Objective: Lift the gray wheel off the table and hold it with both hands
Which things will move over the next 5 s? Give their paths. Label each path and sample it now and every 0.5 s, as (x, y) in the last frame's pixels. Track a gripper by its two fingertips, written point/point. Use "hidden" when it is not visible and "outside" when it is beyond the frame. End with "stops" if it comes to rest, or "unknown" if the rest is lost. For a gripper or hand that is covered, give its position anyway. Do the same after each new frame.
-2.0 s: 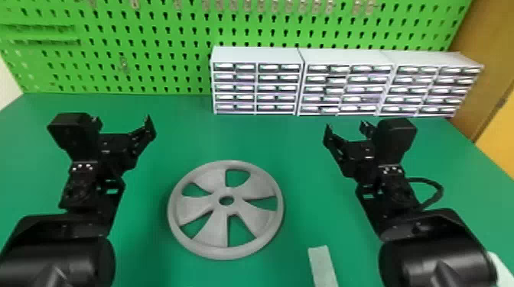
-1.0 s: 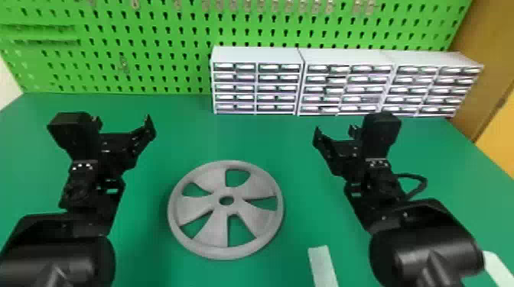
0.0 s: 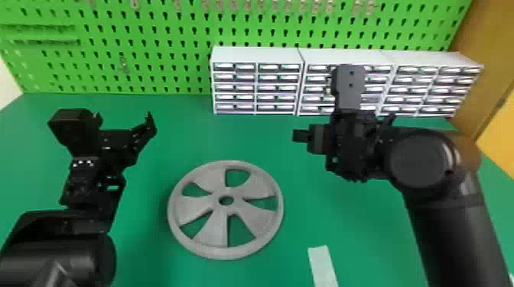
robot's right gripper: (300, 131)/(330, 133) (270, 145)/(299, 148) (260, 162)/(288, 166) (262, 175)/(289, 178) (260, 186)/(287, 187) (260, 192)/(286, 193) (263, 197)/(288, 197) (266, 198)/(289, 197) (270, 201)/(283, 200) (276, 201)/(281, 200) (278, 201)/(282, 200)

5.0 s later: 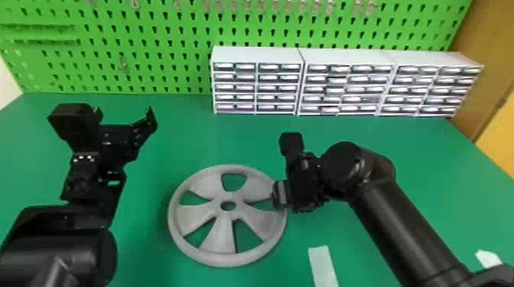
gray five-spoke wheel: (227, 212) (226, 199) (221, 180) (218, 160) (214, 140) (213, 127) (218, 114) (221, 99) (221, 101) (222, 84) (217, 75)
robot's left gripper: (105, 107)/(151, 107) (105, 108)/(151, 107) (106, 108)/(151, 107) (106, 108)/(151, 107) (104, 108)/(150, 107) (105, 107)/(150, 106) (109, 103)/(155, 103) (115, 103)/(160, 102) (129, 106)/(174, 105) (134, 116)/(179, 113) (128, 121)/(171, 115)
robot's right gripper: (278, 201)/(282, 200) (276, 190)/(281, 190) (271, 172)/(275, 172) (270, 151)/(274, 151) (268, 128)/(273, 127) (269, 113)/(274, 112) (276, 100)/(281, 100) (282, 87)/(288, 87) (282, 89)/(288, 88) (288, 76)/(293, 75) (287, 58)/(293, 57)

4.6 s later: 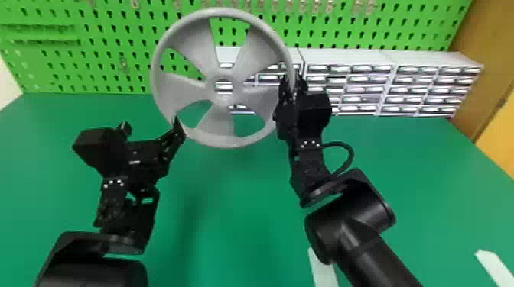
gray five-spoke wheel: (222, 80) (215, 74) (210, 69) (206, 67) stops
robot's left gripper: (133, 120)/(177, 115) (130, 119)/(172, 113) (133, 115)/(175, 109) (134, 113)/(175, 107) (138, 105)/(166, 101) (146, 104)/(157, 102) (143, 102)/(152, 99) (142, 98)/(150, 95) stops
robot's right gripper: (288, 71)/(294, 70) (285, 57)/(291, 57) (282, 58)/(288, 57) (280, 55)/(286, 55) (279, 56)/(286, 56) (281, 57)/(287, 57) (280, 57)/(287, 56) (281, 59)/(287, 59) (282, 62)/(288, 62) stops

